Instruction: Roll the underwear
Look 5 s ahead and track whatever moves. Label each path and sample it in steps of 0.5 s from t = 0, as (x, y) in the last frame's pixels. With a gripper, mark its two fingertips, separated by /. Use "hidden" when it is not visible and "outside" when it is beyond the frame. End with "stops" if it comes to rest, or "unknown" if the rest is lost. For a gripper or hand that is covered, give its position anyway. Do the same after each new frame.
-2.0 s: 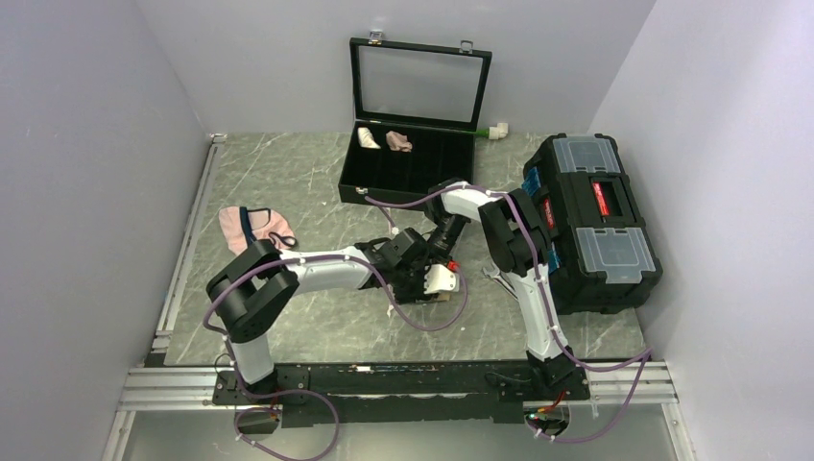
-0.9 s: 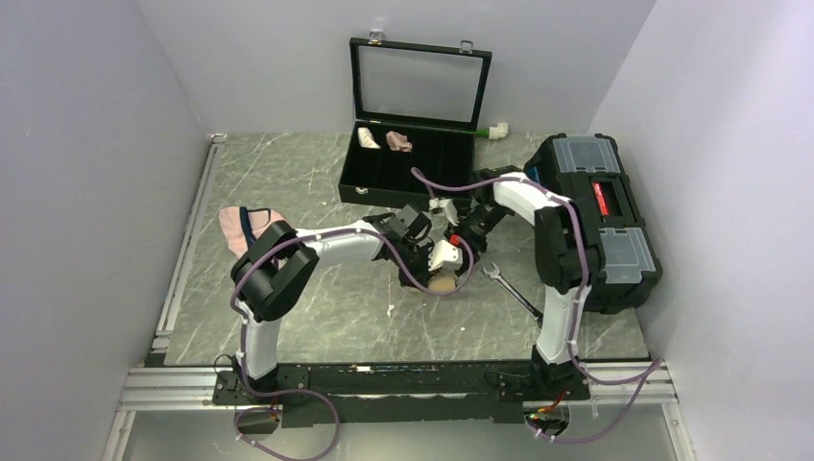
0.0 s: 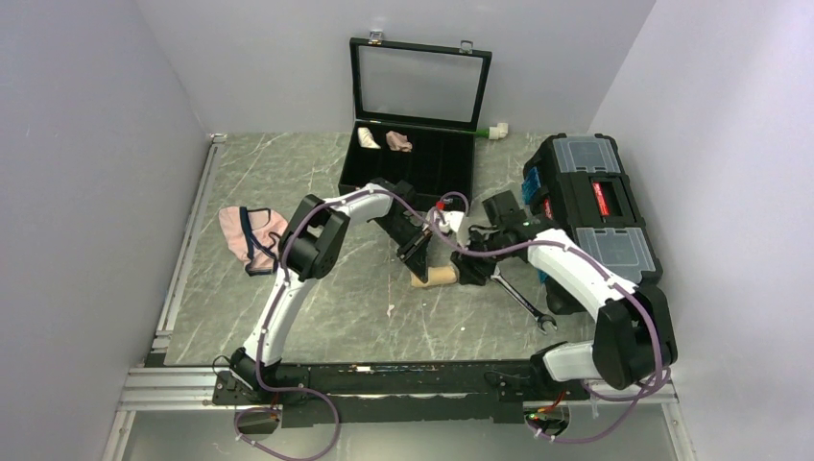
beige rolled underwear: (434, 276) (430, 278) (429, 280) (428, 282) (427, 283) (427, 283) hidden hidden hidden (424, 289) (425, 290)
robot's left gripper: (426, 281)/(426, 281) (426, 282)/(426, 282) (424, 285)/(425, 284) (422, 287)/(423, 287) (422, 289)/(422, 289) (422, 289)/(422, 289) (422, 290)/(422, 289) (421, 290)/(422, 289) (414, 292)/(417, 290) (405, 288)/(409, 286) (398, 287)/(401, 286)
robot's right gripper: (460, 281)/(464, 267) (441, 293)/(443, 276) (439, 295)/(440, 278) (438, 286)/(438, 269) (434, 290)/(435, 272) (431, 297)/(430, 279) (429, 295)/(428, 279) (429, 293)/(428, 281) (426, 296)/(426, 287) stops

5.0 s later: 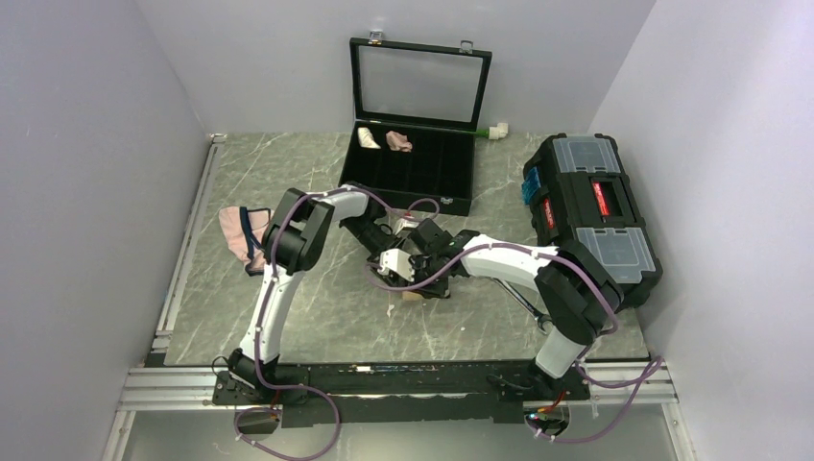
beige rolled underwear: (425, 290) (441, 290) (448, 269) (451, 261) (453, 255) (455, 255) (458, 253) (460, 251) (457, 241) (452, 218) (447, 204)
black compartment box with glass lid: (412, 126) (412, 126) (412, 126) (412, 126) (412, 126) (412, 126) (412, 126) (408, 137) (405, 158) (406, 172) (407, 177)
robot's left gripper: (397, 288)/(400, 287) (383, 273)/(385, 274) (371, 243)/(372, 244) (336, 181)/(345, 184) (334, 176)/(348, 178) (339, 182)/(350, 183) (345, 183)/(350, 183) (340, 196)/(345, 196) (334, 219)/(339, 220) (334, 235)/(339, 236) (339, 246)/(349, 247)
robot's right gripper: (427, 298)/(427, 289) (441, 296)/(442, 289) (447, 272)/(450, 264) (450, 258)/(453, 250) (452, 258)/(456, 251) (455, 258)/(459, 252) (458, 257)/(462, 250) (460, 256)/(464, 250) (459, 244)/(463, 237) (453, 222)/(458, 216) (447, 203)/(452, 197)

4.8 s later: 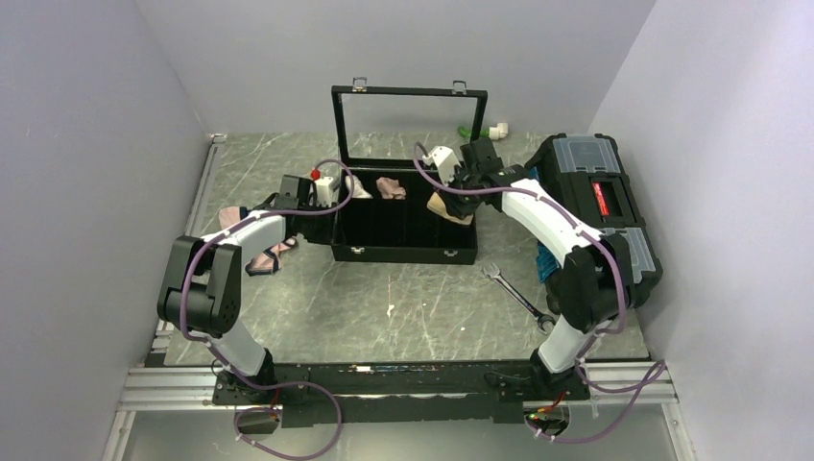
beige rolled underwear: (449, 209) (441, 192) (427, 189) (427, 186) (425, 188) (424, 190) stops
robot's left gripper: (337, 241)/(346, 242) (340, 249)/(351, 251) (331, 251)/(348, 252) (320, 244)/(338, 247) stops
robot's right gripper: (450, 212)/(455, 206) (440, 195)/(446, 189) (428, 190)/(433, 184) (428, 184)/(433, 177) (425, 191)/(430, 185) (423, 191)/(428, 185) (421, 193)/(425, 187) (422, 200)/(427, 195) stops

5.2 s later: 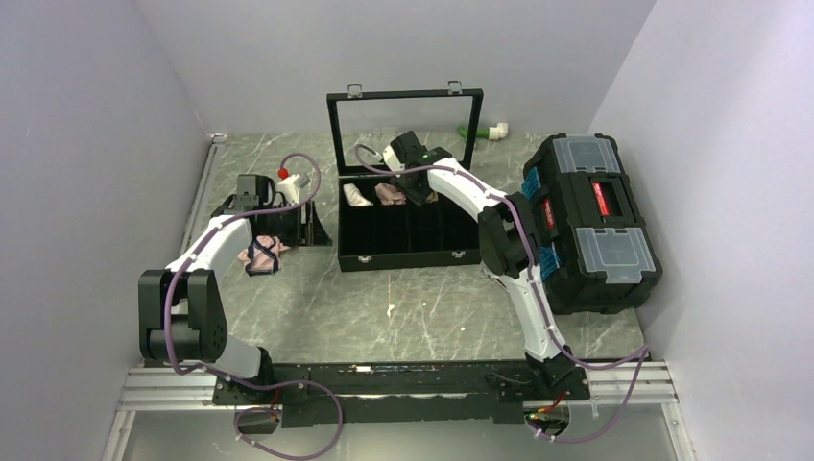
robot's left gripper: (316, 241)/(331, 242) (317, 241)/(331, 241) (317, 240)/(331, 240) (318, 242)/(332, 241) (315, 241)/(328, 241) (315, 242)/(329, 241) (316, 242)/(329, 241) (315, 242)/(328, 241) (309, 235)/(324, 236) (273, 192)/(301, 201) (240, 175)/(281, 183)
robot's right gripper: (421, 202)/(430, 191) (418, 202)/(429, 191) (416, 202)/(427, 191) (413, 200)/(424, 189) (412, 193)/(422, 183) (410, 189)/(416, 182) (412, 195)/(415, 192) (411, 196)/(422, 185) (419, 179)/(435, 164) (445, 179)/(476, 158) (480, 182)/(517, 164)

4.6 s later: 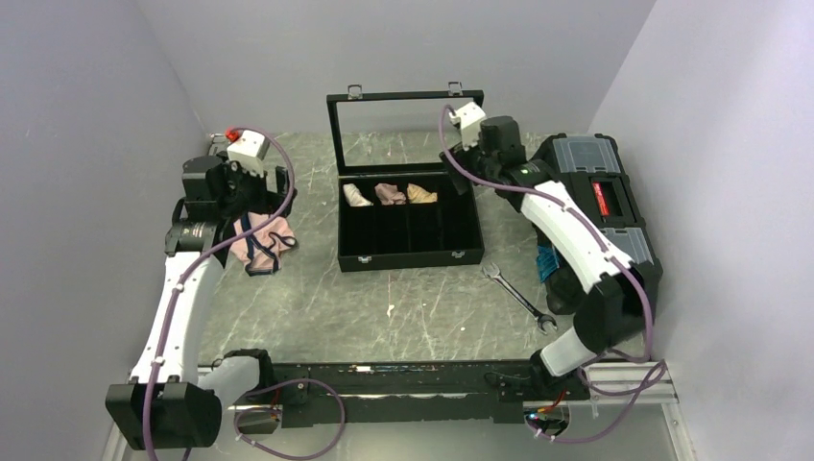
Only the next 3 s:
robot's left gripper: (258, 179)/(295, 190) (241, 177)/(281, 184) (255, 200)/(293, 212) (262, 212)/(299, 227) stops
robot's right gripper: (456, 175)/(489, 155) (486, 189)/(525, 172) (482, 228)/(518, 212) (493, 227)/(530, 210) stops

